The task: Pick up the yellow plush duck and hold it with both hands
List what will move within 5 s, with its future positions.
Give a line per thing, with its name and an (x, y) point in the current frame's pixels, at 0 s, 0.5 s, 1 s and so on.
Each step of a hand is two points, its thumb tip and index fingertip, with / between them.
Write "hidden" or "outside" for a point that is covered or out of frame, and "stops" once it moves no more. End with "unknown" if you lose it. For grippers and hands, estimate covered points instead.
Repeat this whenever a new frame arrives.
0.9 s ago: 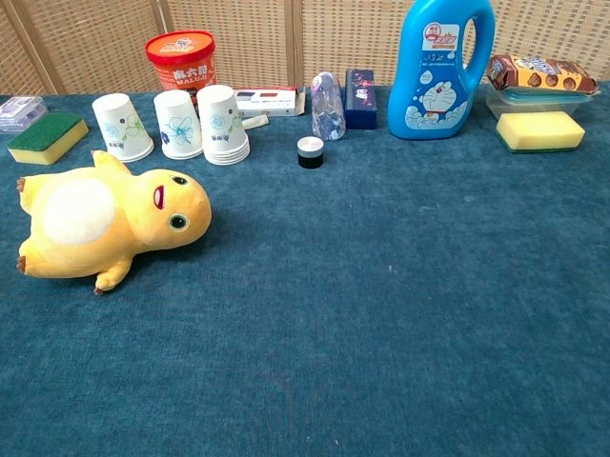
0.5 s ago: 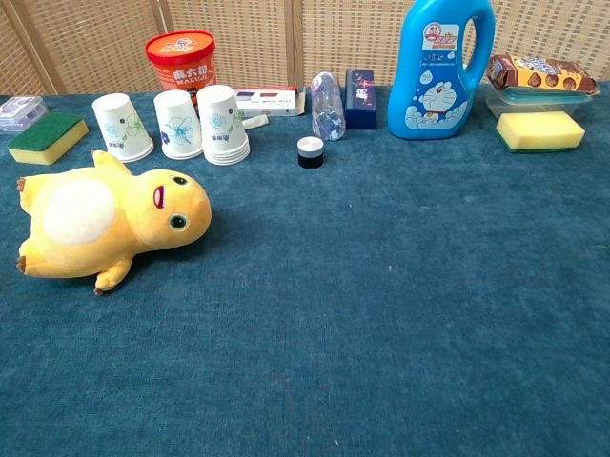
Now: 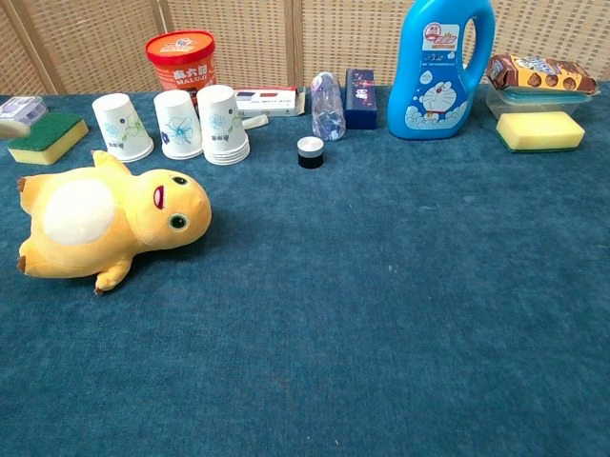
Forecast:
yellow plush duck: (108, 220) (115, 220) (132, 196) (169, 169) (259, 159) (331, 164) (372, 169) (403, 178) (419, 185) (430, 189) (451, 189)
left robot hand: (0, 233)/(28, 130) (68, 274)/(107, 161) (87, 243)/(119, 138) (117, 216)/(153, 110) (197, 207)/(240, 97) (274, 210)/(308, 106) (318, 211)/(346, 113) (343, 210)/(377, 117) (348, 207)/(385, 119) (339, 212)/(381, 102) (281, 203)/(331, 82)
right robot hand: outside outside outside outside (577, 183)/(539, 59) (525, 198)/(474, 61) (486, 216)/(434, 81) (456, 220)/(412, 113) (441, 208)/(416, 136) (446, 201)/(428, 140) (464, 193)/(449, 139)

